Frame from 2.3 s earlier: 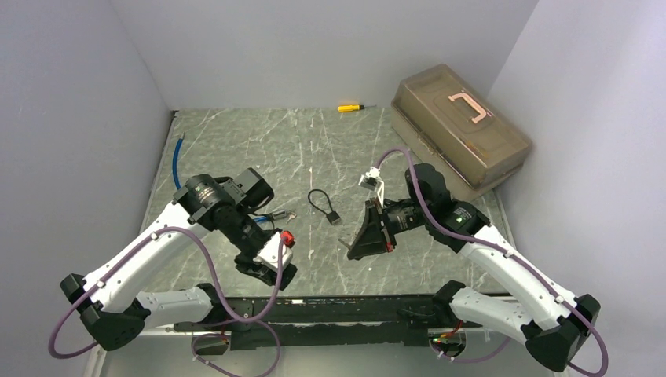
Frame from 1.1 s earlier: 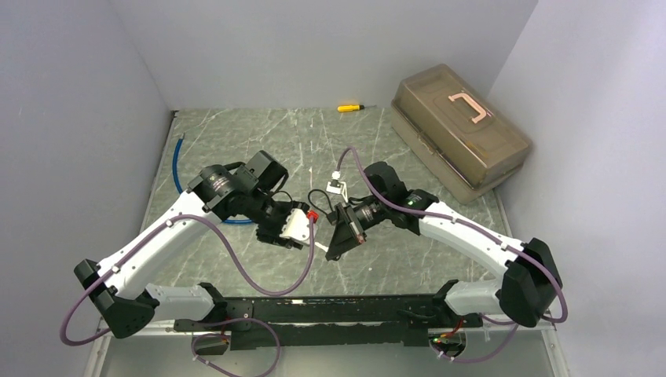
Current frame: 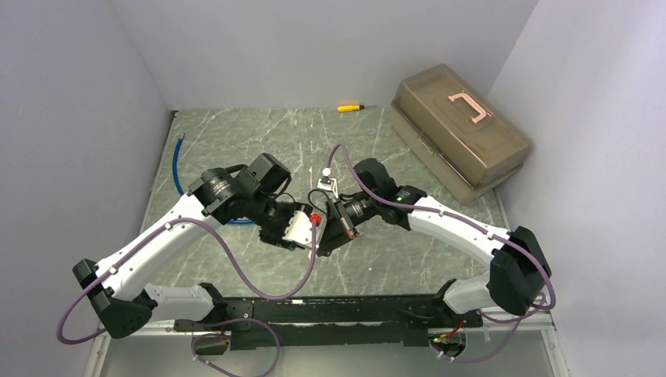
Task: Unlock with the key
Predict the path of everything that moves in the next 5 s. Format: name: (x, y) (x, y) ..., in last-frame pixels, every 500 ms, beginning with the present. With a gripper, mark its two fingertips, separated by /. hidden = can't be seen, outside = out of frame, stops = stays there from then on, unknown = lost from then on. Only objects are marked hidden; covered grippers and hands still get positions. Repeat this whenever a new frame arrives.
robot's left gripper: (302, 227)/(294, 245) (303, 228)/(294, 246) (302, 228)/(294, 246) (300, 226)/(293, 244) (298, 227)/(292, 246) (299, 230)/(293, 249) (302, 229)/(296, 248) (305, 231)/(299, 250) (308, 230)/(303, 250) (312, 244)/(307, 263) (316, 244)/(310, 259)
robot's right gripper: (317, 253)/(318, 253) (316, 252)/(316, 252) (314, 252)/(315, 252) (312, 249)/(313, 249) (311, 248)/(312, 248) (312, 250)/(312, 250) (312, 250)/(312, 250) (310, 249)/(310, 249) (314, 246)/(318, 247) (322, 210)/(328, 206) (352, 225)/(352, 193)

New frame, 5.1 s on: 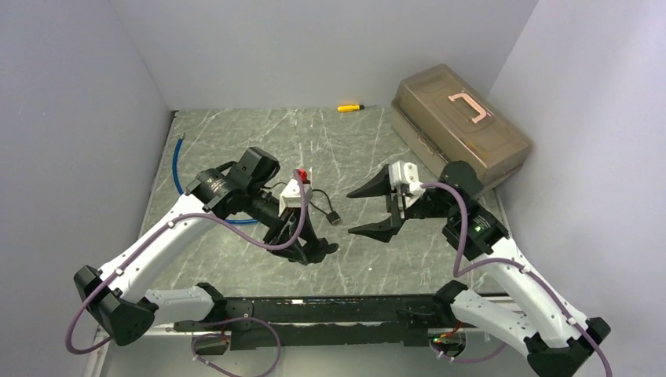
black padlock: (315, 250) (311, 253) (307, 255) (303, 257) (299, 243) (296, 229) (295, 220) stops
black-headed key: (331, 248) hidden hidden hidden hidden hidden hidden (314, 215) (316, 216) stops
robot's left gripper: (316, 246)/(309, 261) (315, 250)/(305, 265) (317, 246)/(307, 260) (314, 249)/(303, 263) (302, 208)/(291, 250) (300, 206)/(297, 241) (300, 217)/(299, 227) (297, 215)/(297, 225) (299, 216)/(299, 226) (301, 219)/(300, 229) (300, 222)/(299, 232)
robot's right gripper: (348, 229)/(347, 197) (335, 267)/(321, 230) (321, 271)/(308, 236) (309, 260)/(305, 248) (311, 251)/(310, 238) (296, 233)/(297, 219) (293, 225)/(295, 211) (319, 238)/(321, 208) (321, 230)/(321, 217) (320, 228)/(321, 214) (315, 220)/(315, 218)

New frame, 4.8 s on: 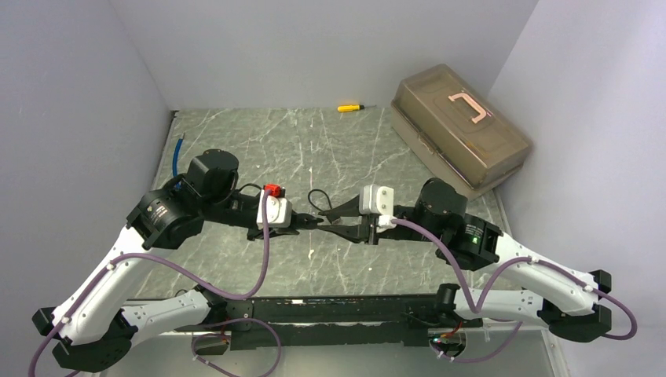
black padlock: (299, 221) (297, 222) (293, 219) (290, 204) (289, 200) hidden (301, 188) (301, 193) (301, 200) stops
black-headed key: (316, 220) (314, 221) (311, 218) (308, 203) (306, 198) (303, 188) (312, 188) hidden hidden hidden (304, 198)
robot's left gripper: (301, 221)/(299, 231) (300, 222)/(299, 232) (297, 221)/(296, 232) (296, 205)/(296, 215) (296, 201)/(296, 212) (287, 187)/(289, 197) (297, 185)/(298, 195) (308, 199)/(307, 210) (308, 204)/(307, 215) (306, 200)/(305, 219) (284, 190)/(289, 230)
robot's right gripper: (317, 225)/(318, 214) (314, 220)/(314, 219) (308, 217)/(308, 216) (305, 202)/(305, 202) (303, 198)/(304, 197) (293, 188)/(294, 187) (306, 212)/(313, 189) (312, 222)/(317, 196) (311, 212)/(314, 190) (304, 213)/(305, 201) (312, 214)/(314, 203)

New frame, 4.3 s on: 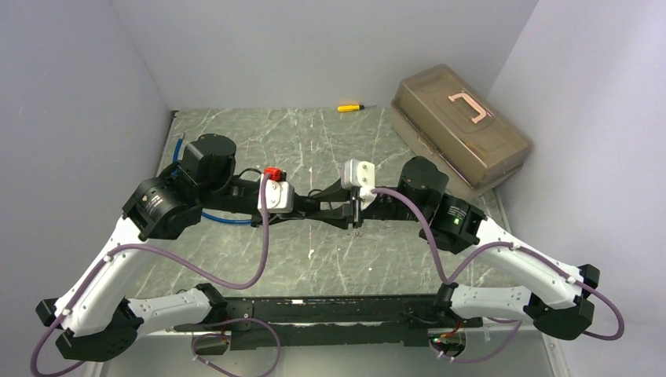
black padlock: (302, 204) (302, 204) (302, 201) (296, 192) (294, 186) (292, 179) (285, 192) (279, 211) (279, 222) (277, 224) (281, 229)
black-headed key: hidden hidden (303, 195) (298, 182) (295, 175) (294, 168) (290, 179) (285, 196) (284, 209) (283, 211) (285, 216)
robot's left gripper: (307, 205)/(306, 216) (291, 184)/(294, 226) (283, 188)/(293, 223) (295, 197)/(299, 230) (292, 194)/(295, 210) (285, 192)/(287, 196) (272, 196)/(273, 201) (268, 232)/(268, 236) (268, 244)/(268, 254) (263, 241)/(263, 271) (249, 229)/(260, 258)
robot's right gripper: (305, 213)/(306, 201) (311, 219)/(313, 207) (306, 208)/(309, 197) (299, 196)/(302, 185) (295, 189)/(299, 179) (294, 184)/(298, 175) (288, 185)/(293, 180) (283, 209)/(288, 208) (282, 221)/(286, 221) (281, 225)/(285, 225) (283, 230)/(287, 230)

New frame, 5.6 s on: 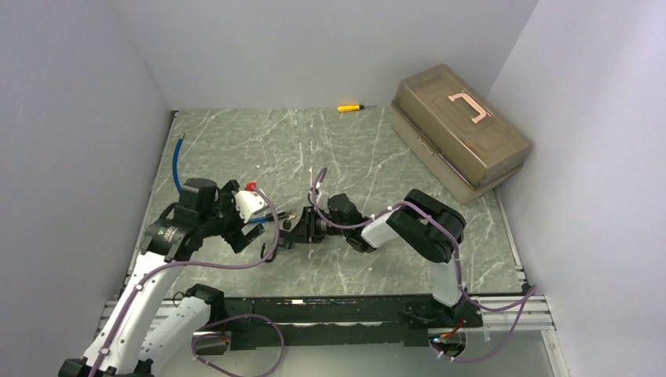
small silver keys on a ring: hidden hidden hidden (357, 233) hidden hidden hidden (359, 233) hidden hidden (375, 225)
robot's left gripper: (240, 206)/(257, 235) (222, 217)/(242, 246) (220, 197)/(242, 226) (224, 194)/(245, 223) (229, 207)/(248, 235) stops
robot's right gripper: (285, 240)/(289, 239) (282, 242)/(288, 241) (278, 219)/(301, 209) (336, 206)/(362, 201) (358, 233)/(375, 231) (351, 233)/(364, 231) (355, 231)/(355, 231) (355, 222)/(368, 220) (369, 215)/(380, 215) stops

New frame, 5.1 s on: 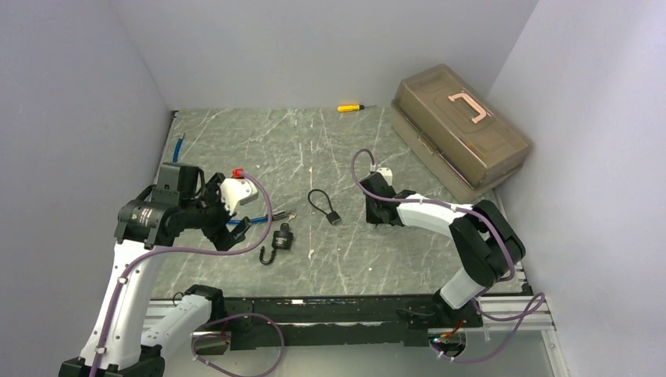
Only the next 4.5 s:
small silver keys on a ring: (375, 225) (375, 225) (373, 224) (373, 226) (374, 225) (374, 225) hidden (347, 220) (331, 206) (319, 210)
robot's left gripper: (228, 208)/(244, 237) (229, 208)/(245, 238) (238, 209)/(251, 237) (243, 208)/(255, 236) (244, 209)/(256, 237) (244, 209)/(256, 237) (247, 209)/(258, 237) (269, 208)/(273, 241) (302, 197)/(305, 233) (316, 189)/(317, 223)
robot's right gripper: (372, 217)/(376, 217) (373, 217)/(374, 217) (366, 212)/(366, 212) (366, 221)/(380, 220) (367, 214)/(378, 213) (367, 214)/(371, 214) (366, 217)/(366, 217) (345, 210)/(345, 210) (331, 195)/(331, 195) (316, 199)/(316, 198)

